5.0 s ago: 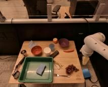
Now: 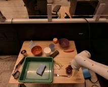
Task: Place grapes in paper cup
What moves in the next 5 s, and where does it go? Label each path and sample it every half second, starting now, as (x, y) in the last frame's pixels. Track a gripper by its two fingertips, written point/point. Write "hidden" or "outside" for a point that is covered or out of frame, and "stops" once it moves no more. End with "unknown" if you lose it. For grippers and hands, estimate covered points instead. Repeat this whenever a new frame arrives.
bunch of dark red grapes: (72, 69) (70, 68) (68, 66) (67, 64) (65, 62) (63, 61) (62, 59) (60, 57) (58, 56) (57, 54) (55, 52)
robot's right gripper: (72, 74)/(68, 62) (72, 74)/(68, 63) (70, 70)/(68, 66) (70, 67)/(69, 66) (69, 65)/(69, 64) (67, 62)/(67, 61) (64, 57)/(64, 56) (61, 53)/(61, 52) (59, 51)/(58, 50) (57, 50)/(56, 48) (55, 47)/(54, 46)

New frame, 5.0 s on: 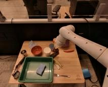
bunch of dark red grapes: (55, 52) (55, 52) (54, 51) (53, 50) (53, 50) (52, 49) (51, 49) (51, 48) (50, 47) (49, 46) (48, 45)
white paper cup: (47, 51) (47, 51) (47, 51) (47, 52) (46, 52) (46, 52) (46, 52) stops
robot's right gripper: (55, 47)/(54, 46) (54, 45)/(53, 44) (52, 44)/(51, 43) (51, 44)/(51, 43) (51, 45)/(50, 44) (50, 45)/(50, 44) (50, 45)/(49, 44) (49, 45)/(49, 44) (49, 44)/(48, 43) (48, 43)/(47, 42) (47, 41)/(46, 40)

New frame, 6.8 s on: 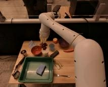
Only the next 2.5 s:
bunch of dark red grapes: (44, 46) (44, 46) (44, 48) (45, 51) stops
robot's right gripper: (42, 43)/(41, 42) (44, 44)/(40, 42) (48, 45)/(37, 40) (48, 45)/(37, 40) stops

